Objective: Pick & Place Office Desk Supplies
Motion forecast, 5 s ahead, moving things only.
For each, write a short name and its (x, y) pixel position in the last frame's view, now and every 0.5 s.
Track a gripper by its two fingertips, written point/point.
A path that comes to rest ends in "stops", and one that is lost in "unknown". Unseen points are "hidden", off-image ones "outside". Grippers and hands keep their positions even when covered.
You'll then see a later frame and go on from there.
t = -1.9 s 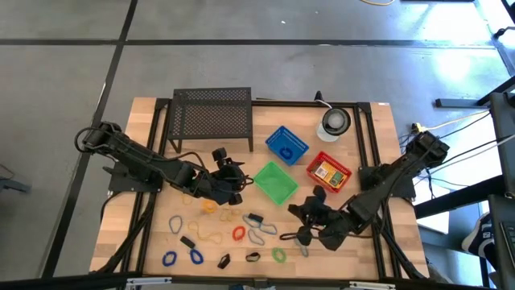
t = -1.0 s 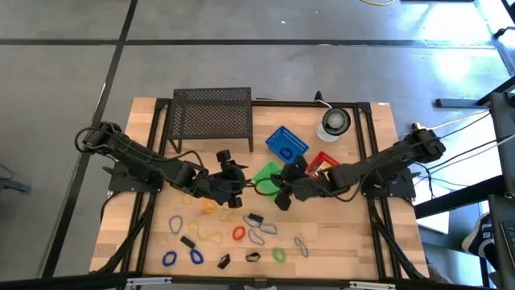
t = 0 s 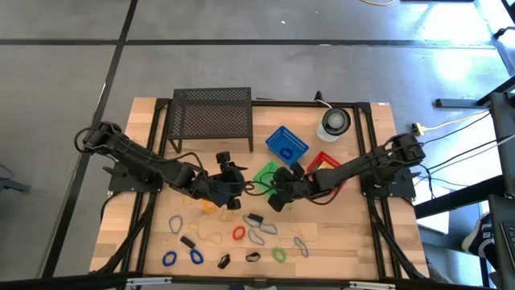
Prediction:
thick yellow hair tie: (208, 205) (208, 205) (208, 205) hidden hidden hidden hidden (227, 205) (245, 204) (259, 217) (264, 223)
robot's left gripper: (248, 169)/(250, 180) (247, 169)/(250, 180) (247, 169)/(250, 180) (236, 191)/(238, 201) (210, 202)/(209, 213) (210, 205)/(208, 215) (208, 208)/(207, 214) (218, 209)/(218, 211) (250, 200)/(251, 201) (256, 228)/(256, 229) (263, 226)/(263, 227)
robot's right gripper: (272, 184)/(272, 184) (272, 186)/(272, 186) (269, 188)/(273, 182) (272, 192)/(275, 185) (272, 196)/(275, 190) (272, 196)/(275, 190) (272, 196)/(275, 190) (272, 199)/(275, 192) (268, 204)/(269, 196) (268, 224)/(266, 214) (265, 228)/(263, 218)

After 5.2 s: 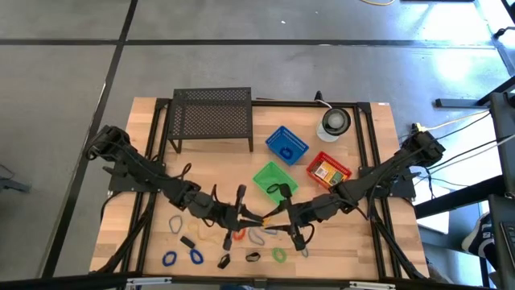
thick yellow hair tie: (266, 221) (265, 219) (264, 217) (262, 216) (270, 182) (284, 143) hidden hidden hidden hidden hidden
robot's left gripper: (264, 223)/(264, 224) (264, 225)/(263, 226) (264, 224)/(263, 226) (264, 208)/(263, 218) (259, 192)/(261, 202) (259, 191)/(261, 202) (257, 190)/(259, 201) (250, 170)/(254, 179) (249, 149)/(255, 158) (249, 150)/(255, 159) (237, 174)/(240, 183)
robot's right gripper: (265, 228)/(263, 218) (265, 226)/(263, 218) (264, 223)/(263, 221) (263, 217)/(263, 216) (270, 183)/(271, 182) (286, 148)/(287, 147) (287, 147)/(288, 146) (287, 146)/(288, 145) (286, 149)/(287, 149) (284, 152)/(289, 148) (282, 151)/(291, 145)

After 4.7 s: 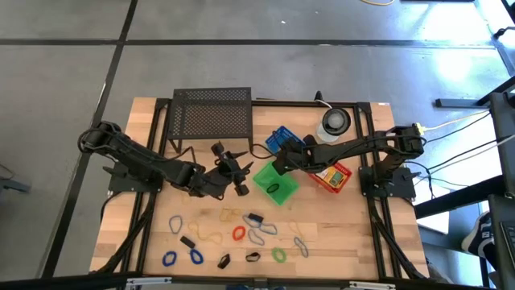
tangled yellow rubber band: (230, 214) (230, 214) hidden hidden hidden hidden (266, 193) (269, 196) (273, 199) (274, 197) (274, 192)
robot's left gripper: (248, 154)/(253, 163) (232, 189)/(233, 198) (233, 208)/(231, 216) (231, 209)/(228, 217) (231, 209)/(231, 210) (253, 189)/(253, 189) (265, 194)/(265, 195) (272, 199)/(272, 199) stops
robot's right gripper: (283, 151)/(290, 146) (282, 152)/(290, 145) (281, 152)/(289, 146) (280, 152)/(288, 146) (277, 157)/(285, 150) (279, 168)/(287, 160) (272, 201)/(273, 188) (269, 205)/(270, 191) (268, 209)/(268, 196) (267, 206)/(267, 193) (267, 200)/(267, 200)

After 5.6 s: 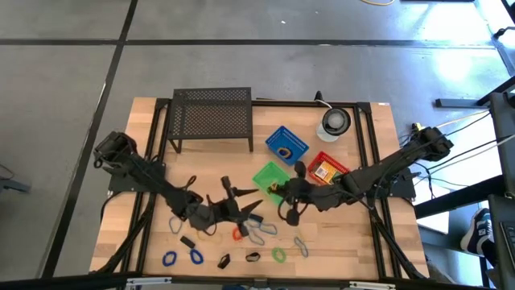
tangled yellow rubber band: (274, 187) (286, 145) hidden hidden hidden (284, 151) stops
robot's left gripper: (259, 190)/(262, 199) (254, 187)/(257, 195) (253, 186)/(256, 193) (239, 167)/(244, 174) (216, 143)/(223, 149) (216, 139)/(222, 146) (220, 144)/(226, 150) (229, 169)/(232, 177) (195, 181)/(201, 189) (176, 182)/(184, 189) (175, 188)/(185, 191)
robot's right gripper: (270, 189)/(270, 189) (288, 148)/(288, 147) (286, 145)/(287, 145) (286, 144)/(286, 144) (280, 156)/(280, 156) (268, 177)/(269, 176) (268, 185)/(269, 184) (268, 188)/(271, 181) (264, 182)/(267, 173) stops

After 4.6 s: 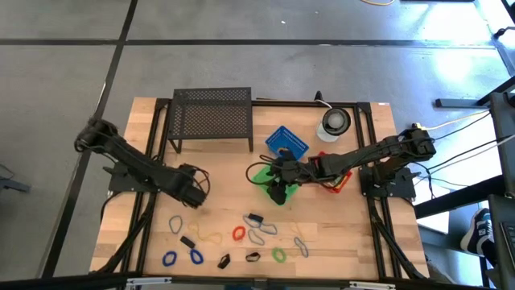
small yellow rubber band: hidden hidden hidden hidden (233, 175) (237, 173) (242, 175) (253, 174) (265, 173) (269, 177) (272, 183)
robot's left gripper: (175, 184)/(183, 191) (176, 188)/(185, 191) (180, 188)/(182, 189) (193, 183)/(193, 183) (229, 175)/(229, 175) (234, 170)/(234, 170) (240, 174)/(240, 174) (253, 172)/(253, 172) (264, 171)/(264, 171) (271, 178)/(271, 178) (269, 174)/(271, 180)
robot's right gripper: (264, 183)/(267, 174) (264, 183)/(267, 174) (264, 177)/(267, 169) (264, 177)/(267, 169) (261, 176)/(265, 168) (259, 181)/(262, 173) (256, 179)/(258, 170) (264, 174)/(267, 164) (272, 171)/(275, 161) stops

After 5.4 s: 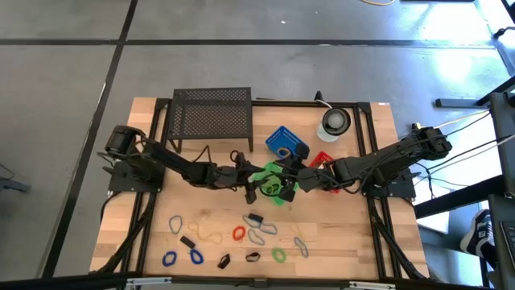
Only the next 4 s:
light blue hair tie: (175, 224) (175, 224) (175, 224) (175, 224) (175, 224) (191, 211) (217, 190) (240, 179) (247, 177)
robot's left gripper: (265, 171)/(268, 180) (222, 204)/(223, 213) (174, 218)/(181, 225) (177, 219)/(183, 225) (176, 223)/(180, 229) (179, 222)/(179, 222) (214, 192)/(214, 192) (247, 180)/(247, 180) (250, 184)/(250, 184)
robot's right gripper: (272, 172)/(275, 162) (272, 172)/(275, 162) (271, 172)/(275, 162) (271, 172)/(275, 162) (271, 172)/(275, 162) (271, 173)/(275, 163) (267, 171)/(271, 162) (261, 168)/(265, 159) (251, 187)/(252, 176)

